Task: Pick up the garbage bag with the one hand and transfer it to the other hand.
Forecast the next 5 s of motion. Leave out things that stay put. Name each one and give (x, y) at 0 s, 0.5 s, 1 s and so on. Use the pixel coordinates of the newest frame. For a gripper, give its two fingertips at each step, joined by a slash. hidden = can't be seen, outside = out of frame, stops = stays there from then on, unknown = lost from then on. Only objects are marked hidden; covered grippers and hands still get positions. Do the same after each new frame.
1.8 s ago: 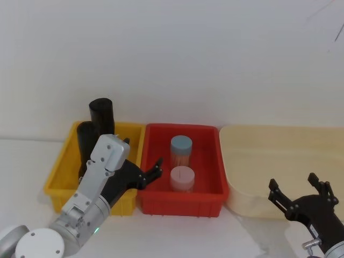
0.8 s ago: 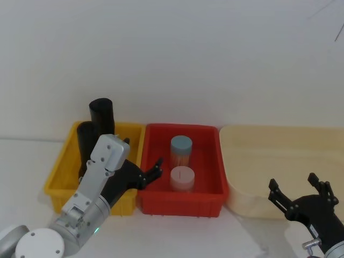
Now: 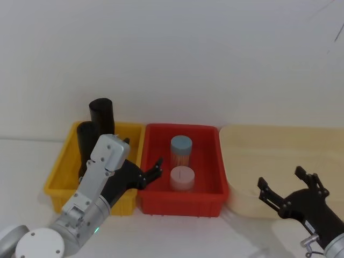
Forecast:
pink-lidded toothpick jar: (182, 184) (182, 184) (182, 184) (182, 184) (182, 184) (182, 184) (183, 183) (185, 174) (203, 136) (235, 126) (267, 133)
robot's right gripper: (259, 181)/(295, 169) (223, 175)/(255, 156) (196, 175)/(225, 153) (180, 181)/(208, 158) (170, 185)/(196, 163) (167, 182)/(193, 162) (170, 177)/(188, 163) (171, 171)/(189, 158) (188, 126)/(208, 115) (233, 98)/(255, 88) (252, 118)/(274, 108)

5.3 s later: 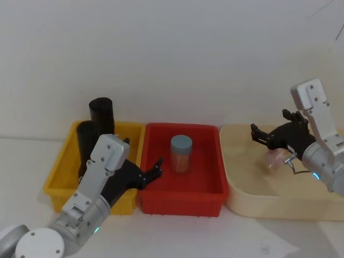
black garbage bag roll: (90, 155) (90, 155) (90, 155) (90, 155) (90, 155) (90, 155) (88, 154) (91, 148) (111, 122) (141, 93) (166, 97)
robot's left gripper: (130, 137)/(162, 157) (130, 137)/(162, 157) (118, 146)/(152, 165) (86, 149)/(122, 164) (70, 137)/(106, 150) (72, 126)/(105, 138) (80, 123)/(101, 131) (86, 121)/(101, 126) (109, 85)/(122, 90) (141, 57)/(153, 63) (171, 65)/(182, 71)
robot's right gripper: (253, 127)/(282, 112) (255, 132)/(285, 116) stops

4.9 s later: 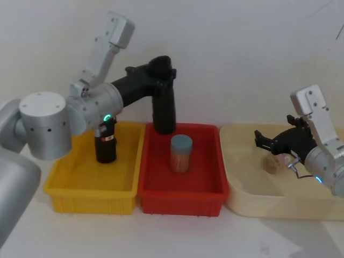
black garbage bag roll: (163, 95) (181, 102) (186, 104) (187, 104) (188, 104) (188, 104) (188, 104) (188, 104) (189, 102) (228, 99) (267, 95)
robot's left gripper: (165, 63)/(176, 68) (185, 70)/(195, 76) (190, 72)/(200, 77) (192, 72)/(202, 78) (192, 73)/(202, 78) (192, 73)/(202, 78) (192, 73)/(202, 78) (192, 73)/(202, 78) (187, 70)/(208, 81) (184, 69)/(211, 82) (184, 69)/(211, 82)
robot's right gripper: (256, 134)/(286, 118) (255, 133)/(285, 117) (241, 133)/(270, 115) (207, 139)/(232, 119) (182, 135)/(206, 114) (171, 125)/(196, 106) (167, 120)/(192, 103) (168, 116)/(185, 105) (173, 111)/(187, 103) (206, 93)/(222, 87) (252, 104)/(268, 97)

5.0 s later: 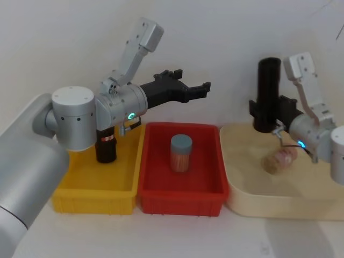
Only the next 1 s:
pink-lidded toothpick jar: (279, 160) (287, 162) (291, 163)
black garbage bag roll: (267, 95) (255, 130) (250, 146)
robot's right gripper: (252, 104)/(268, 97) (258, 123)/(281, 112) (258, 130)/(286, 117)

